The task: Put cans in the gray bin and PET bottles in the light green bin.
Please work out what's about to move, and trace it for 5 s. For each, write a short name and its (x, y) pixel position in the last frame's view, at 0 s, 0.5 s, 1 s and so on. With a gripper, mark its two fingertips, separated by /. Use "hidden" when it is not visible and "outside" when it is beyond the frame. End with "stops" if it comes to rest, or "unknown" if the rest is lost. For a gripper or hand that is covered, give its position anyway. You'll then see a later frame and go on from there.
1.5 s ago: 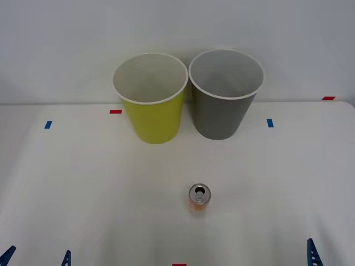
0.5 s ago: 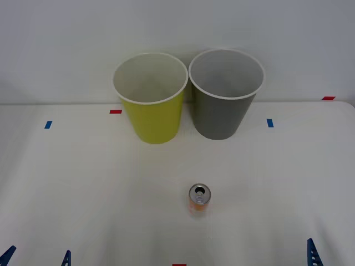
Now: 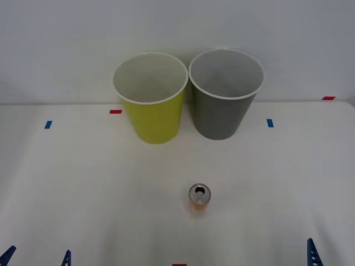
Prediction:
robot's right gripper: (313, 241)/outside (313, 241)/outside (313, 241)/outside (313, 241)/outside (289, 244)/(337, 241) (256, 249)/(299, 234) (231, 242)/(269, 222) (202, 226)/(238, 206) (183, 211)/(217, 190) (178, 201)/(211, 180) (179, 193)/(207, 177)

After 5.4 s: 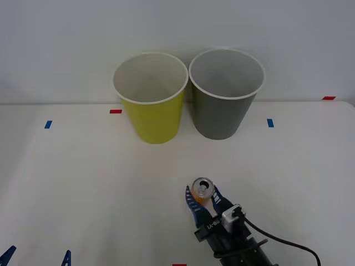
orange drink can: (201, 194) (205, 195) (221, 181) (241, 162) (251, 148) (252, 129) (251, 105) (250, 77) (249, 42) (245, 29) (240, 20)
robot's right gripper: (189, 186)/(198, 181) (194, 184)/(198, 182) (209, 170)/(212, 169) (236, 149)/(240, 148) (244, 133)/(248, 132) (241, 118)/(245, 117) (244, 92)/(248, 91) (244, 57)/(246, 57) (244, 21)/(245, 21) (241, 5)/(242, 5) outside

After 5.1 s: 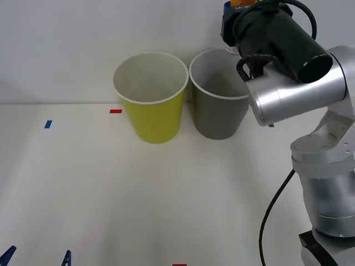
orange drink can: (240, 19) (238, 20) (237, 20) hidden (221, 110) stops
robot's right gripper: outside (233, 1)/(235, 1) (225, 2)/(245, 0) outside outside (223, 19)/(273, 17) (239, 58)/(290, 54) (243, 67)/(294, 60) (268, 126)/(316, 116) (290, 158)/(340, 148) (303, 203)/outside

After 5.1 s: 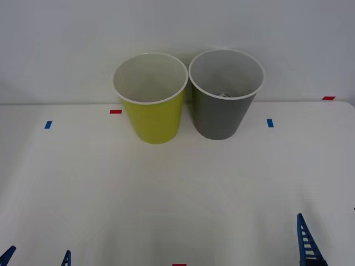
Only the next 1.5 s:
robot's right gripper: (303, 217)/(354, 210) (303, 247)/(351, 244) stops

